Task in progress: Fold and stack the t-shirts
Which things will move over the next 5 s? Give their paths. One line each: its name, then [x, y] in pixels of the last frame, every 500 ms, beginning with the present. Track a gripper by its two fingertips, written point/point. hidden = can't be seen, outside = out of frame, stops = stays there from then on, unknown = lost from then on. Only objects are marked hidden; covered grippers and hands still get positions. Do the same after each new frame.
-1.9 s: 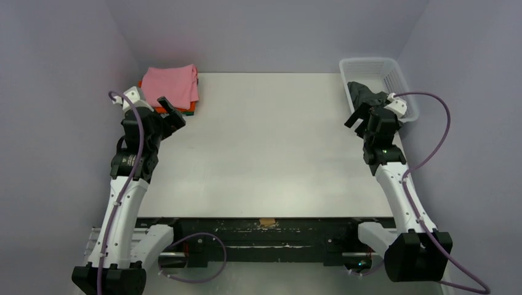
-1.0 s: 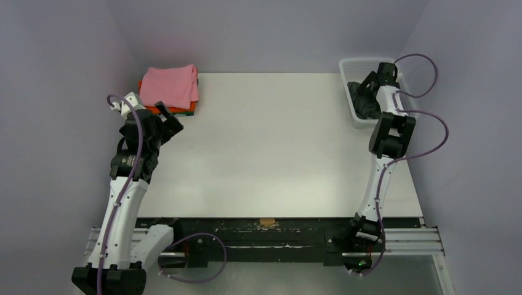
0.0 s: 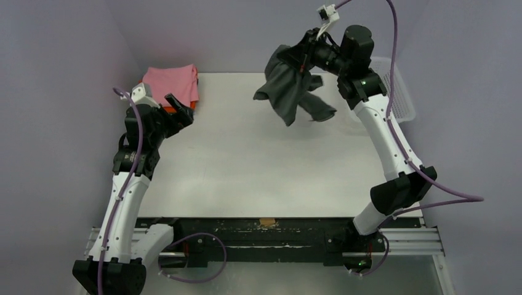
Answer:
dark grey t-shirt: [291, 87] [276, 158] [274, 159] [275, 158] [279, 159] [245, 133] [249, 72] [245, 65] [244, 123] [244, 131] [249, 134]
robot's left gripper: [170, 121]/[190, 110] [174, 134]/[194, 121] [203, 175]/[219, 165] [224, 168]/[226, 167] [220, 155]/[220, 155] [188, 88]/[188, 88] outside [173, 38]/[173, 38] [182, 177]/[189, 172] [182, 165]/[201, 150] [201, 169]/[219, 156]
robot's right gripper: [281, 54]/[281, 53] [312, 133]/[332, 136] [320, 167]/[338, 172] [311, 182]/[325, 187] [317, 182]/[317, 182] [332, 110]/[332, 110] [340, 35]/[340, 35] [339, 59]/[339, 59] [322, 160]/[336, 164] [287, 158]/[304, 158] [277, 166]/[294, 166]

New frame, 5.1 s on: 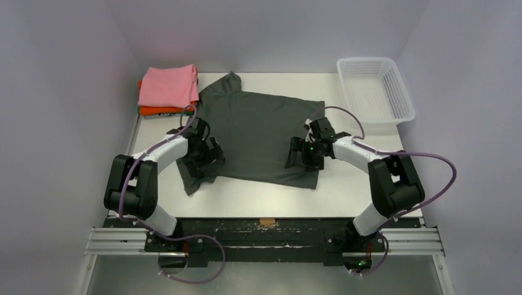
dark grey t-shirt: [250, 135] [263, 150] [263, 150] [263, 150] [265, 147] [264, 139] [263, 132] stops
robot's left gripper: [205, 176]/[224, 165] [215, 198]/[236, 187] [204, 209]/[219, 199] [210, 207]/[210, 207] [220, 193]/[220, 193] [220, 150]/[220, 150] [212, 123]/[227, 113] [216, 140]/[235, 128] [238, 118]/[254, 107] [226, 129]/[244, 118] [229, 128]/[246, 117]
robot's right gripper: [288, 167]/[305, 171] [311, 170]/[331, 177] [323, 164]/[342, 174] [326, 187]/[340, 196] [332, 190]/[333, 190] [332, 152]/[332, 152] [325, 125]/[340, 134] [305, 134]/[322, 139] [303, 127]/[320, 132] [305, 136]/[321, 141] [307, 140]/[324, 145]

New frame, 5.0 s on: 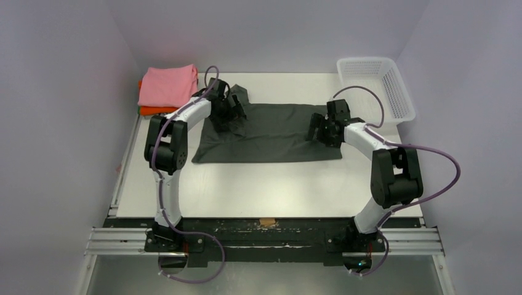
dark grey t-shirt: [263, 132] [263, 132] [263, 134] [263, 144] [263, 173] [263, 174] [263, 174] [263, 174] [263, 174] [264, 175] [265, 178]
robot's left gripper: [229, 129]/[246, 119] [239, 113]/[255, 102] [222, 127]/[239, 116] [219, 162]/[236, 150] [205, 182]/[226, 171] [214, 116]/[233, 109] [219, 125]/[230, 122] [227, 127]/[229, 127] [224, 130]/[224, 130] [223, 142]/[223, 142] [221, 157]/[221, 157]
robot's right gripper: [307, 139]/[324, 144] [309, 139]/[326, 144] [307, 142]/[324, 147] [311, 157]/[328, 162] [313, 172]/[332, 179] [316, 130]/[335, 139] [319, 129]/[339, 137] [318, 132]/[338, 140] [322, 125]/[336, 130] [329, 133]/[332, 134] [331, 134]/[331, 134]

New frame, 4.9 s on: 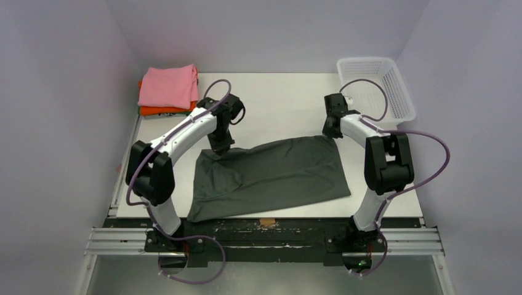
dark grey t-shirt: [265, 177] [267, 184] [268, 186] [268, 186] [267, 185] [267, 179] [270, 163] [268, 170] [267, 170] [267, 170] [275, 162]
robot's left gripper: [221, 154]/[221, 154] [218, 176]/[218, 176] [213, 208]/[229, 203] [211, 190]/[233, 179] [217, 185]/[236, 172] [224, 171]/[242, 158] [235, 131]/[252, 119] [234, 128]/[250, 115] [180, 146]/[200, 131] [176, 189]/[195, 173] [190, 170]/[210, 156]
robot's right gripper: [330, 135]/[330, 135] [334, 141]/[334, 141] [335, 151]/[342, 154] [321, 138]/[340, 147] [304, 156]/[322, 162] [307, 160]/[325, 166] [306, 160]/[324, 167] [295, 187]/[314, 188] [245, 140]/[259, 128] [215, 152]/[226, 140] [239, 112]/[254, 112]

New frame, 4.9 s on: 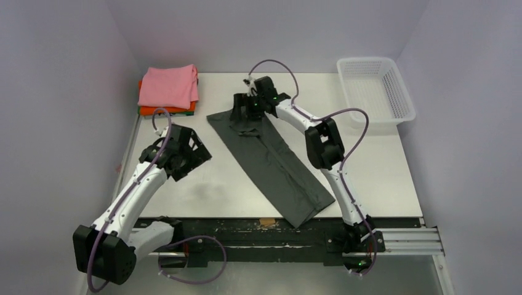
dark grey t-shirt: [273, 165] [285, 141] [285, 139] [285, 139] [285, 139] [286, 141] [284, 151] [284, 137] [284, 130] stops
robot's left gripper: [188, 173]/[208, 159] [215, 149]/[235, 140] [241, 179]/[262, 177] [253, 198]/[271, 199] [265, 197]/[273, 198] [265, 198]/[265, 198] [259, 208]/[259, 208] [265, 159]/[265, 159] [263, 134]/[263, 134] [249, 131]/[268, 126] [250, 164]/[264, 161]
robot's right gripper: [232, 119]/[247, 117] [282, 80]/[296, 90] [278, 81]/[296, 86] [302, 155]/[322, 159] [308, 192]/[321, 195] [310, 200]/[310, 200] [310, 213]/[310, 213] [306, 165]/[306, 165] [305, 130]/[305, 130] [300, 120]/[314, 126] [304, 164]/[314, 168]

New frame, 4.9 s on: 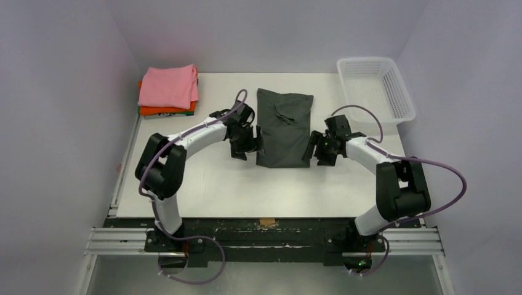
dark grey t-shirt: [284, 130] [284, 130] [285, 132] [277, 156] [274, 155] [273, 149] [272, 146] [272, 145] [275, 145] [252, 132] [216, 100]
robot's left gripper: [248, 158]/[264, 155] [259, 165]/[264, 164] [263, 165]/[263, 165] [254, 193]/[254, 193] [250, 168]/[250, 168] [251, 134]/[251, 134] [241, 130]/[259, 125] [236, 143]/[255, 139] [255, 145]/[256, 145] [235, 120]/[235, 120] [205, 84]/[205, 84]
robot's right gripper: [303, 158]/[316, 162] [303, 164]/[308, 166] [304, 168]/[304, 168] [305, 192]/[305, 192] [304, 164]/[304, 164] [303, 129]/[303, 129] [291, 121]/[306, 127] [298, 119]/[315, 126] [304, 123]/[322, 130] [312, 127]/[332, 132] [318, 125]/[339, 130]

